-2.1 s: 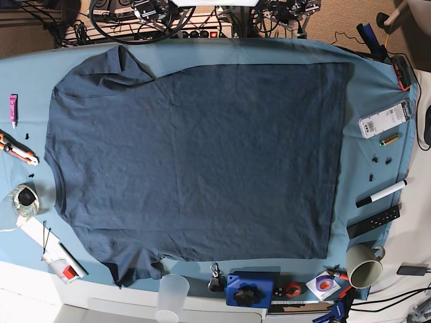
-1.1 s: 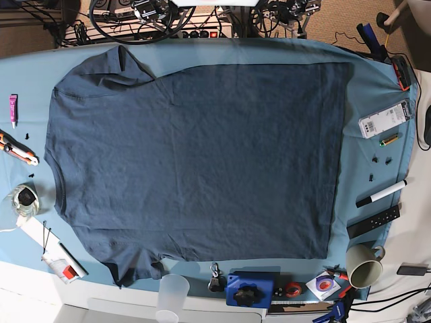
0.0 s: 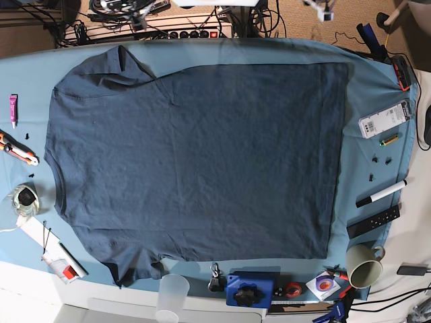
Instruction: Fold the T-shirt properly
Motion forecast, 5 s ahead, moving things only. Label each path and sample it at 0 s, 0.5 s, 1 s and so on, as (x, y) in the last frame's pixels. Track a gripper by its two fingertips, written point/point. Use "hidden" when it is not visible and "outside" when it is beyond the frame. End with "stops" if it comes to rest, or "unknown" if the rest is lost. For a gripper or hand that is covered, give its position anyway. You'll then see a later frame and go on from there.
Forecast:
robot's left gripper: (306, 4)/(306, 5) outside outside (363, 8)/(362, 8) (361, 16)/(360, 16) (358, 22)/(357, 22) (358, 27)/(358, 27) (359, 38)/(358, 38) (361, 57)/(360, 57) (357, 81)/(347, 82) (364, 84)/(356, 85)
robot's right gripper: outside outside outside (77, 30)/(77, 30) (60, 50)/(47, 55) (66, 54)/(50, 55) (78, 54)/(68, 53) (97, 56)/(88, 56) (110, 61)/(101, 60) (111, 61)/(101, 60) (112, 58)/(103, 57)

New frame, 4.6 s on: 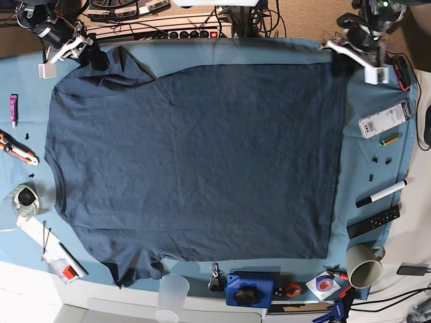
dark blue T-shirt: (193, 164) (193, 164) (193, 164) (193, 164) (193, 164) (193, 164) (193, 164) (195, 160) (205, 135) (205, 133) (205, 139)
robot's left gripper: (343, 77)/(334, 78) (367, 84)/(359, 85) (357, 76)/(348, 77) (344, 76)/(337, 77) (339, 75)/(332, 75) (328, 83)/(320, 84) (327, 84)/(320, 85) (320, 79)/(320, 79) (337, 47)/(336, 47) (349, 50)/(349, 50) (358, 69)/(358, 69)
robot's right gripper: (111, 60)/(101, 59) (112, 58)/(103, 57) (112, 58)/(103, 57) (111, 58)/(101, 57) (111, 58)/(101, 57) (110, 58)/(100, 58) (104, 58)/(104, 58) (106, 52)/(105, 52) (90, 30)/(90, 30) (89, 32)/(89, 32) (83, 56)/(83, 56)

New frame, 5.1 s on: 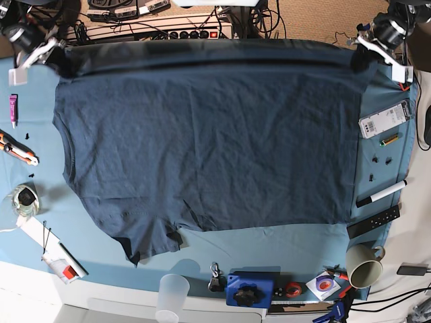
dark blue T-shirt: (205, 142) (205, 157) (205, 165) (205, 167) (205, 169) (205, 170) (205, 171) stops
robot's left gripper: (359, 71)/(359, 71) (361, 104)/(360, 104) (366, 124)/(366, 124) (355, 141)/(355, 141) (350, 153)/(350, 153) (352, 164)/(351, 164) (351, 160)/(351, 160) (352, 174)/(352, 174) (363, 173)/(352, 173) (370, 183)/(352, 184) (375, 174)/(358, 177)
robot's right gripper: (77, 65)/(77, 65) (72, 95)/(71, 95) (82, 119)/(81, 119) (78, 135)/(77, 135) (79, 142)/(78, 142) (83, 152)/(82, 152) (87, 164)/(87, 165) (85, 166)/(84, 166) (82, 166)/(74, 166) (60, 174)/(53, 174) (62, 169)/(54, 169)

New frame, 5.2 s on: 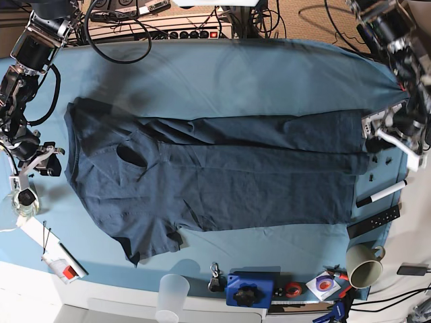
dark blue T-shirt: (205, 174) (205, 174) (205, 174) (205, 174) (205, 174) (205, 174) (205, 174) (205, 174) (205, 173) (205, 171) (204, 159)
robot's left gripper: (386, 150)/(370, 154) (366, 112)/(353, 118) (364, 115)/(350, 121) (353, 124)/(339, 130) (353, 124)/(339, 130) (353, 123)/(339, 129) (353, 123)/(339, 129) (353, 123)/(339, 129) (346, 123)/(345, 124) (351, 122)/(350, 123) (354, 108)/(353, 108)
robot's right gripper: (62, 168)/(55, 168) (63, 166)/(55, 166) (63, 162)/(56, 162) (53, 153)/(46, 152) (58, 127)/(50, 124) (82, 118)/(76, 115) (88, 119)/(84, 116) (91, 117)/(88, 114) (92, 112)/(91, 112) (82, 112)/(81, 111) (70, 109)/(69, 109)

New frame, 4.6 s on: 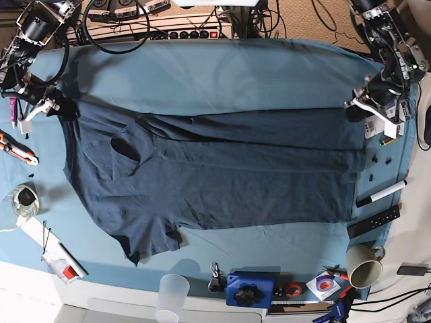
dark blue T-shirt: (205, 171) (204, 156) (203, 142) (203, 135) (203, 129) stops
robot's left gripper: (353, 121)/(352, 122) (355, 103)/(354, 104) (364, 89)/(363, 89) (363, 78)/(362, 78) (369, 81)/(356, 82) (382, 113)/(367, 112) (369, 119)/(353, 118) (369, 124)/(354, 122) stops
robot's right gripper: (79, 112)/(78, 111) (70, 103)/(70, 102) (60, 86)/(59, 85) (63, 71)/(62, 70) (57, 84)/(55, 82) (16, 104)/(14, 103) (28, 150)/(25, 149) (63, 205)/(58, 206) (103, 206)/(98, 206) (106, 188)/(101, 188) (100, 175)/(100, 175)

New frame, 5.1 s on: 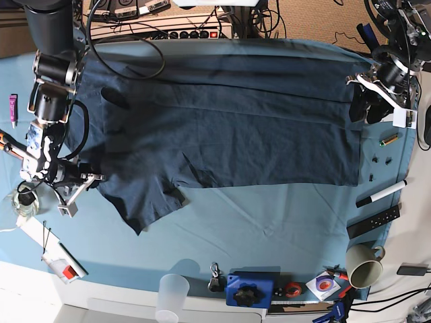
robot's left gripper: (369, 124)/(354, 122) (369, 124)/(354, 122) (373, 131)/(357, 129) (357, 140)/(341, 137) (360, 145)/(343, 144) (359, 140)/(342, 139) (358, 141)/(342, 139) (358, 141)/(342, 140) (360, 153)/(343, 151) (357, 180)/(343, 178) (355, 180)/(342, 180)
robot's right gripper: (100, 173)/(99, 173) (100, 147)/(99, 147) (93, 138)/(90, 138) (81, 178)/(75, 180) (82, 208)/(76, 207) (103, 206)/(97, 205) (107, 207)/(96, 206) (121, 197)/(110, 196) (129, 196)/(118, 194) stops

